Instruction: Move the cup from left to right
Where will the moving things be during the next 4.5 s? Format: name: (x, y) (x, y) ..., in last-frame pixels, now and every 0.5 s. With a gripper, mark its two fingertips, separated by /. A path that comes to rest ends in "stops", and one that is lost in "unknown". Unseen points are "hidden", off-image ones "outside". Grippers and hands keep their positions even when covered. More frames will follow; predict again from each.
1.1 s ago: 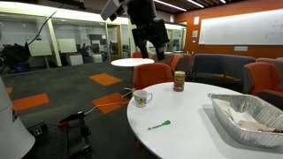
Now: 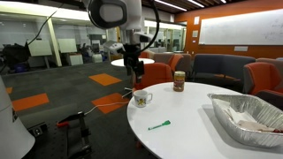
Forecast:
white mug with yellow print: (141, 98) (141, 98) (142, 99) (142, 99) (152, 98) (164, 97) (172, 98) (175, 101) (177, 104) (178, 104)
gripper: (139, 82)/(130, 75) (145, 100)/(137, 91) (149, 106)/(143, 100) (150, 103)/(145, 99) (148, 102)/(147, 101) (161, 100)/(160, 99) (179, 103)/(178, 102) (180, 106)/(179, 105) (181, 107)/(180, 106) (187, 95)/(181, 89)

